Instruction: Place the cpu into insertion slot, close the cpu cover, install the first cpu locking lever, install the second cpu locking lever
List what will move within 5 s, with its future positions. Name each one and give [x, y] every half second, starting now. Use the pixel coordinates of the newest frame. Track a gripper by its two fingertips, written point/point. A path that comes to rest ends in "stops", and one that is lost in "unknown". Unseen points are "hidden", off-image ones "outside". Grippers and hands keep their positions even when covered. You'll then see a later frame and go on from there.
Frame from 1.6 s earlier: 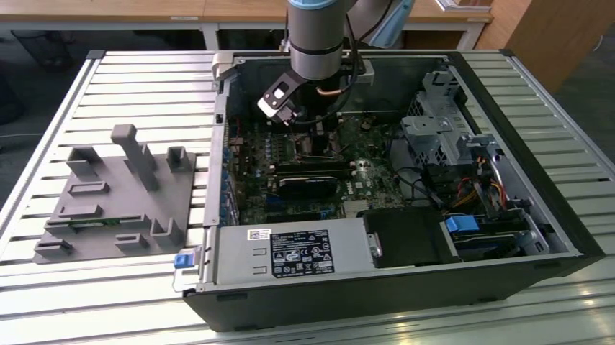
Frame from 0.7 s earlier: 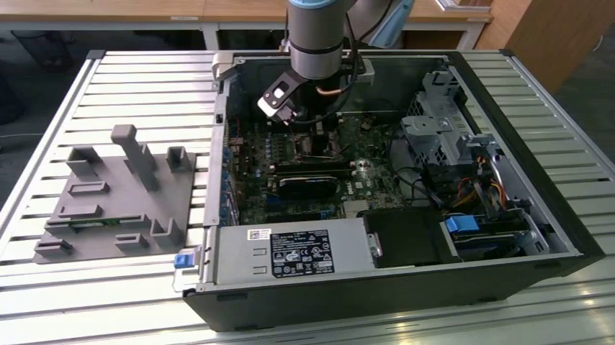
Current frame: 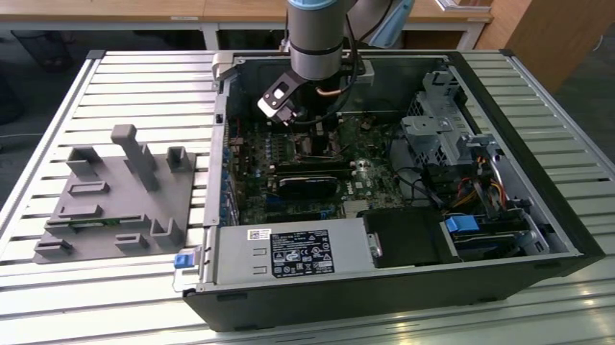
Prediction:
gripper: [317, 162]/[315, 146] [317, 162]/[315, 145] [317, 163]/[315, 144] [318, 162]/[315, 143] [318, 160]/[315, 141] [318, 157]/[315, 142] [317, 153]/[316, 146] [316, 149]/[316, 149] stops

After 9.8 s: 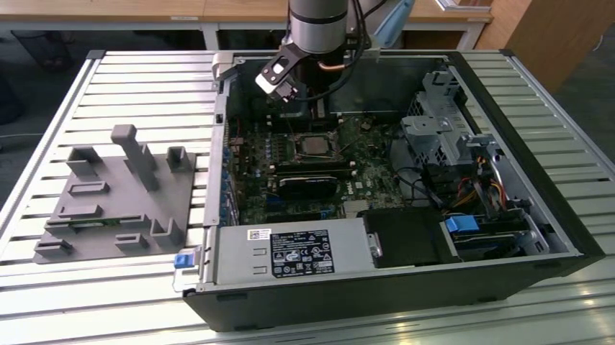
gripper: [317, 139]/[317, 139] [317, 138]/[317, 138] [317, 137]/[317, 136] [318, 133]/[318, 133] [318, 130]/[318, 130] [319, 132]/[319, 132] [324, 133]/[324, 132] [331, 132]/[331, 132] [334, 131]/[334, 131] [337, 129]/[337, 129] [340, 128]/[340, 127]

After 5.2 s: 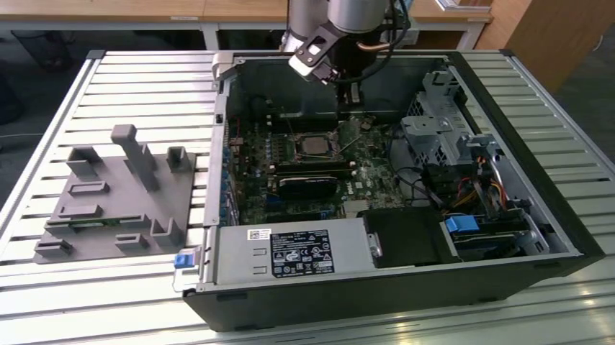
gripper: [342, 128]/[342, 127] [351, 128]/[351, 127] [356, 128]/[356, 128] [359, 129]/[359, 129] [360, 129]/[360, 129] stops

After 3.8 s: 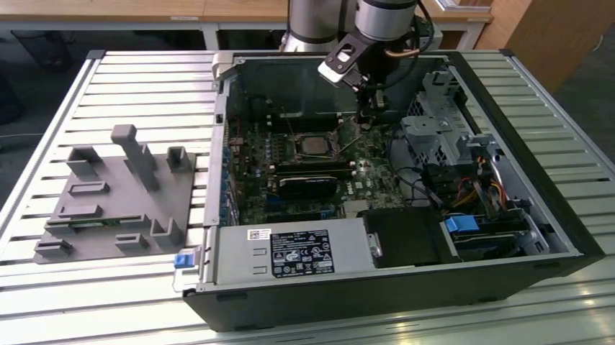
metal CPU socket cover: [349, 137] [349, 137] [349, 137] [349, 137] [349, 137] [349, 137] [348, 137] [347, 136] [341, 137] [332, 140] [323, 142]
gripper: [361, 130]/[361, 130] [363, 130]/[363, 130] [364, 130]/[364, 130] [365, 130]/[365, 130] [367, 130]/[366, 130] [367, 131]/[367, 131] [367, 133]/[367, 132] [364, 134]/[364, 133] [358, 134]/[358, 134] [351, 135]/[351, 135] [343, 136]/[343, 136]

